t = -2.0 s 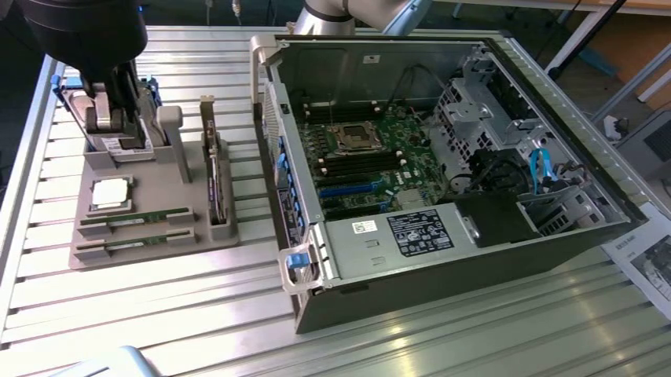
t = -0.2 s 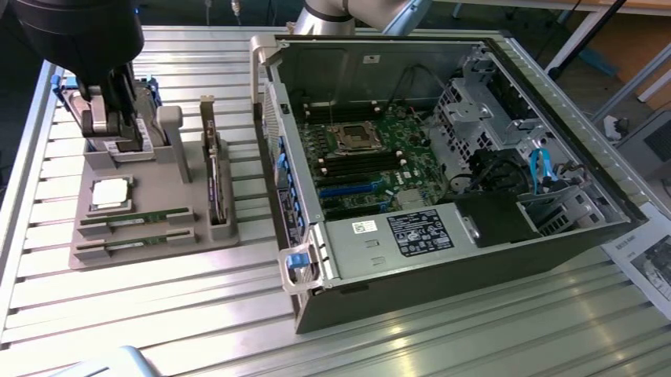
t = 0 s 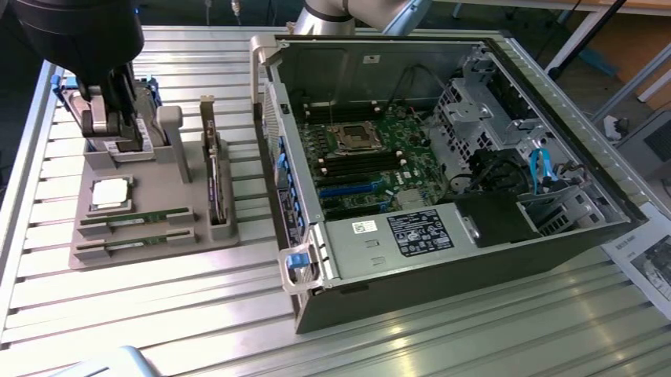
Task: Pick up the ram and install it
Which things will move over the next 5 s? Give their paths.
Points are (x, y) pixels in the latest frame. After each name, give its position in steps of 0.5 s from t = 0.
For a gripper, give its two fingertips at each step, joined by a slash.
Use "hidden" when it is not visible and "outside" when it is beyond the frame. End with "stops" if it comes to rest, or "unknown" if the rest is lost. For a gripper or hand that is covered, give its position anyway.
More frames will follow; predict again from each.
gripper: (116, 154)/(116, 154) (116, 155)/(116, 155) (117, 159)/(117, 159) (119, 168)/(119, 168) (120, 174)/(120, 175) (121, 180)/(121, 180) (121, 182)/(121, 182) (121, 183)/(121, 184) stops

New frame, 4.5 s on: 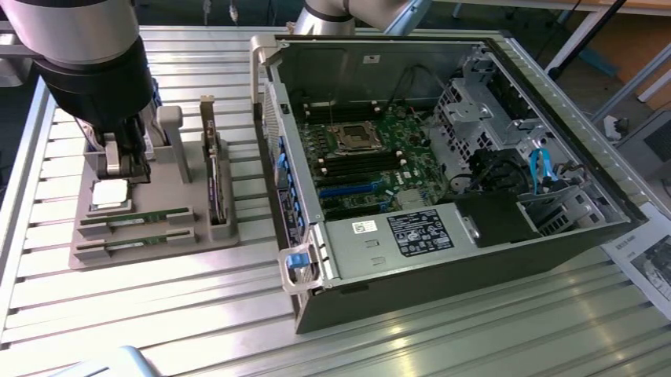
gripper: (122, 182)/(120, 186) (123, 181)/(118, 188) (123, 181)/(118, 189) (122, 183)/(117, 191) (121, 187)/(116, 195) (120, 193)/(115, 201) (120, 198)/(115, 207) (119, 203)/(114, 211) (119, 203)/(114, 211) (117, 206)/(112, 215) (115, 209)/(110, 218)

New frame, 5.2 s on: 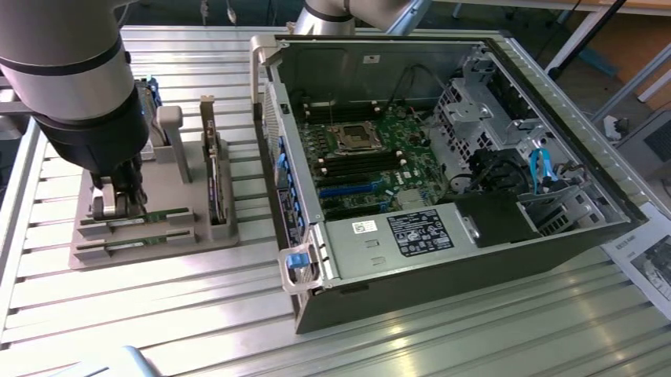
gripper: (115, 209)/(110, 218) (116, 213)/(111, 221) (117, 216)/(112, 225) (118, 220)/(113, 229) (119, 224)/(114, 233) (120, 229)/(115, 238) (121, 233)/(117, 242) (122, 236)/(118, 245) stops

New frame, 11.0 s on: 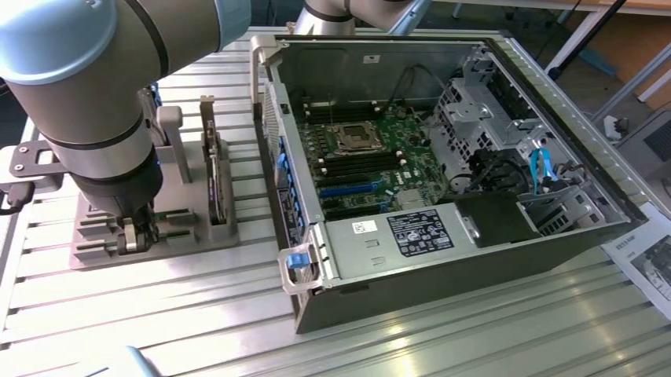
green RAM stick: (135, 242) (135, 242) (134, 241) (134, 239) (131, 237) (129, 235) (128, 232) (125, 228) (122, 224) (118, 220) (114, 215)
gripper: (126, 246)/(125, 247) (126, 246)/(125, 247) (126, 246)/(125, 247) (125, 244)/(124, 245) (123, 240)/(123, 241) (121, 236)/(120, 237) (119, 232)/(118, 233) (117, 228)/(116, 229) (114, 224)/(114, 225) (110, 217)/(110, 218) (107, 210)/(106, 211)

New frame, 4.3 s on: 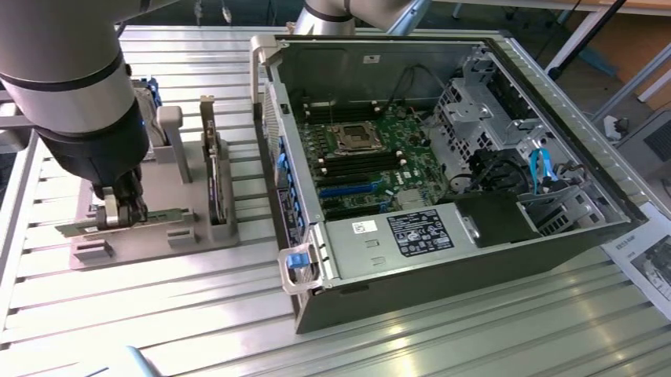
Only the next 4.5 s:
green RAM stick: (120, 222) (116, 217) (112, 212) (108, 206) (105, 201) (101, 196) (98, 191) (94, 185) (84, 174) (74, 163)
gripper: (112, 220)/(112, 221) (108, 212)/(108, 213) (105, 206)/(104, 207) (102, 200)/(101, 201) (98, 194)/(98, 195) (94, 186)/(94, 187) (94, 186)/(93, 187) (89, 176)/(88, 177) (83, 165)/(82, 166) (76, 151)/(75, 152)

